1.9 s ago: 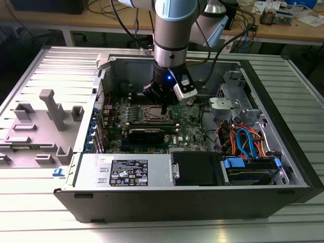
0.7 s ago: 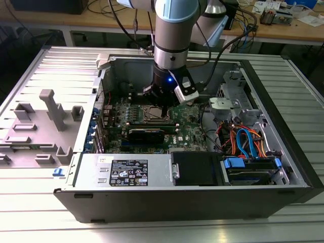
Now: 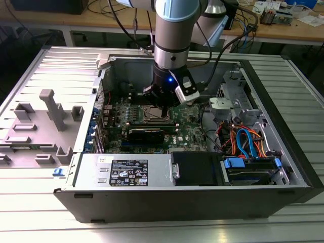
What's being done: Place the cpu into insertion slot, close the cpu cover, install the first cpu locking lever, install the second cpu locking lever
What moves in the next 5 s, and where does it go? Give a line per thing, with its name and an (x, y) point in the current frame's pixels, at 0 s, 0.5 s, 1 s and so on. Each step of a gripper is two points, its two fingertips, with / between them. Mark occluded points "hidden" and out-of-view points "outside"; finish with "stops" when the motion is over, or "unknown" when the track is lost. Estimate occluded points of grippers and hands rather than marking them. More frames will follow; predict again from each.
gripper: (164, 114)/(164, 114) (164, 115)/(164, 115) (159, 115)/(158, 115) (153, 116)/(153, 116) (152, 117)/(151, 117) (152, 115)/(151, 115) (154, 114)/(154, 114) (154, 115)/(154, 115) (153, 116)/(153, 116) (149, 115)/(149, 115) (147, 116)/(147, 116)

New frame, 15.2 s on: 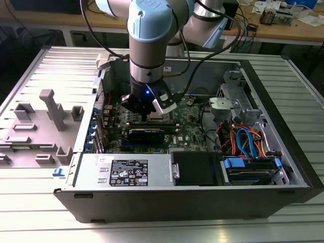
gripper: (144, 118)/(144, 118) (144, 118)/(143, 118) (144, 119)/(143, 119) (144, 118)/(143, 118) (143, 114)/(143, 114) (144, 108)/(144, 108) (148, 107)/(147, 107) (153, 109)/(152, 109) (153, 110)/(153, 110) stops

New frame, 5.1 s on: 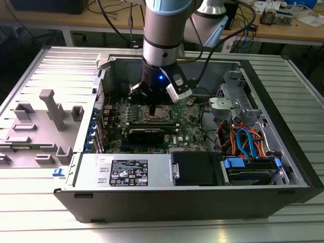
gripper: (152, 112)/(151, 112) (151, 114)/(150, 114) (148, 115)/(148, 115) (146, 118)/(146, 118) (145, 119)/(145, 119) (144, 120)/(144, 120) stops

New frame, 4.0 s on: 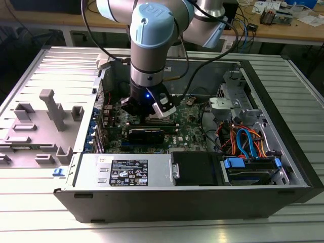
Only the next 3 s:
gripper: (142, 120)/(142, 120) (142, 121)/(142, 121) (142, 122)/(142, 122) (142, 119)/(142, 119) (142, 116)/(142, 116) (142, 113)/(142, 113) (142, 112)/(142, 112)

